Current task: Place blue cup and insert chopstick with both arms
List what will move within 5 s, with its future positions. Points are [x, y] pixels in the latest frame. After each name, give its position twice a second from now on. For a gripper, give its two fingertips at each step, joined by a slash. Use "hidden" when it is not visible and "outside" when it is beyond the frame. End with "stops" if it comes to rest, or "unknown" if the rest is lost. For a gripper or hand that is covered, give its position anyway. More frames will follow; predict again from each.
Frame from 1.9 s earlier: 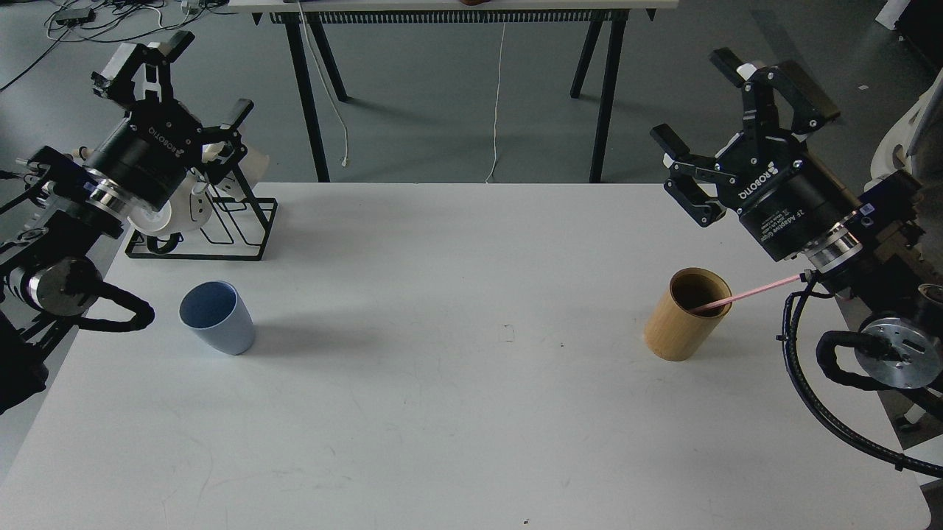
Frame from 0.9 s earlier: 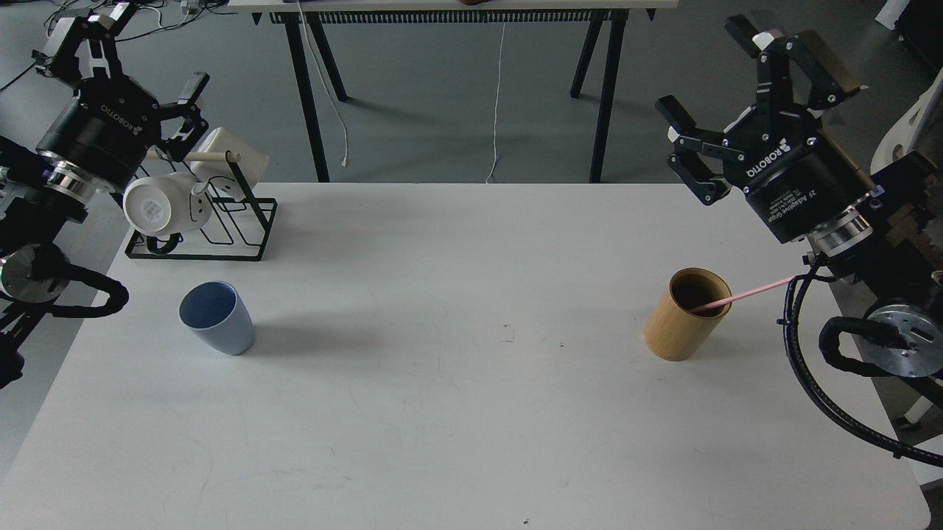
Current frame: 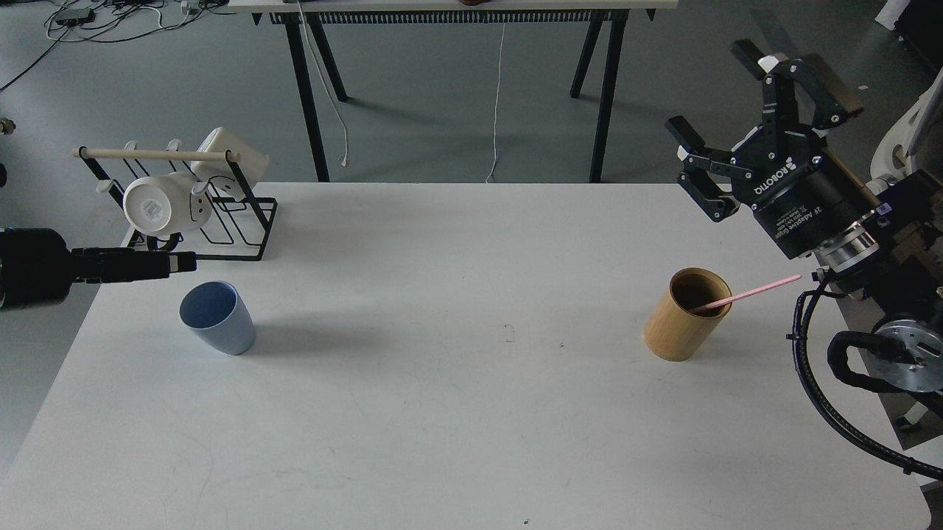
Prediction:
blue cup: [218, 318] [218, 318] [218, 318] [218, 318] [218, 318] [222, 319] [259, 286] [371, 238] [473, 250] [487, 279] [483, 303]
robot's left gripper: [190, 251]/[144, 251] [193, 299]/[142, 294] [204, 301]/[156, 299] [201, 302]/[164, 301] [196, 308]/[173, 307] [194, 310]/[191, 310] [217, 298]/[216, 298] [347, 191]/[347, 191] [454, 234]/[454, 234] [482, 256]/[482, 256] [466, 281]/[466, 281]
robot's right gripper: [735, 43]/[672, 115] [736, 45]/[674, 116] [736, 49]/[674, 120] [736, 50]/[674, 121] [735, 57]/[674, 127] [736, 57]/[675, 127] [738, 56]/[677, 126] [803, 14]/[734, 85] [850, 12]/[780, 80] [851, 17]/[781, 83] [848, 20]/[778, 86]

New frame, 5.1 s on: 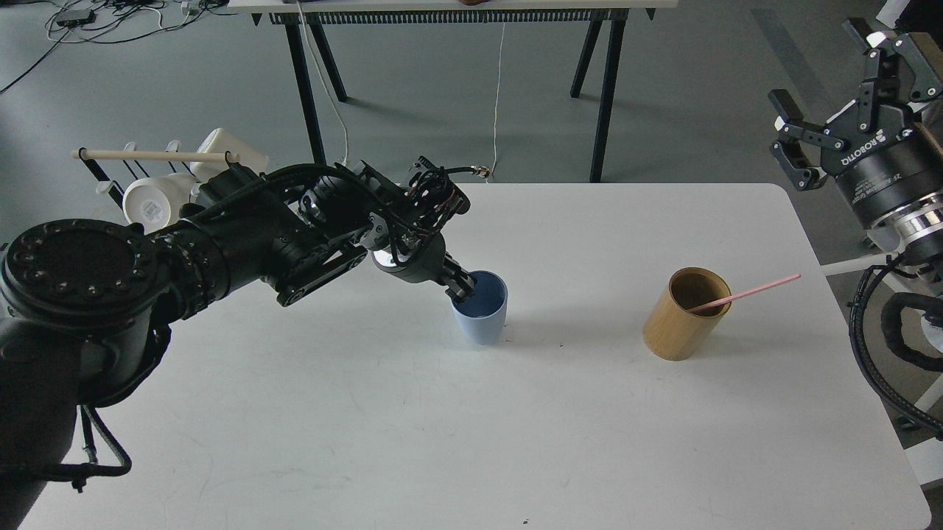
pink chopstick: [729, 299] [729, 299] [729, 299] [729, 299] [729, 299] [729, 299] [729, 299] [729, 300] [730, 298] [742, 280] [792, 258]
robot's left gripper: [467, 283]/[466, 281] [480, 290]/[464, 274] [490, 215]/[454, 208] [412, 88]/[406, 136] [388, 61]/[401, 118] [383, 78]/[396, 133] [382, 84]/[395, 138] [381, 94]/[394, 147] [378, 100]/[390, 154] [379, 108]/[391, 160] [396, 107]/[409, 160]
robot's right gripper: [848, 20]/[778, 86] [848, 22]/[778, 88] outside/[830, 67] outside [814, 241]/[848, 257] [743, 275]/[766, 287] [753, 273]/[767, 279] [739, 278]/[746, 282] [740, 273]/[742, 274] [758, 250]/[759, 251] [815, 223]/[816, 223]

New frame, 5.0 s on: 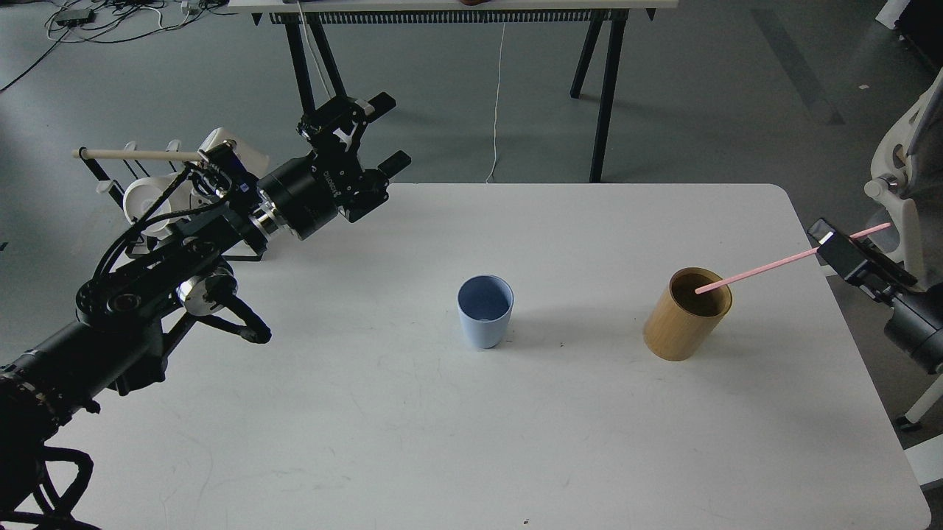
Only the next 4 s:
pink chopstick: [793, 258] [818, 237] [765, 197] [712, 157] [620, 191] [551, 230] [532, 265] [517, 292] [516, 292]
robot's left gripper: [396, 107]/[409, 161] [401, 107]/[414, 161] [398, 108]/[411, 162] [395, 120]/[408, 173] [388, 129]/[400, 180] [385, 134]/[398, 185] [384, 139]/[397, 190] [383, 140]/[396, 191] [361, 118]/[380, 171]
robot's right gripper: [816, 223]/[816, 223] [839, 201]/[839, 201] [872, 111]/[872, 111] [761, 98]/[762, 98] [608, 151]/[609, 151] [552, 193]/[553, 193] [523, 220]/[529, 218] [503, 223]/[533, 215] [663, 33]/[653, 91]

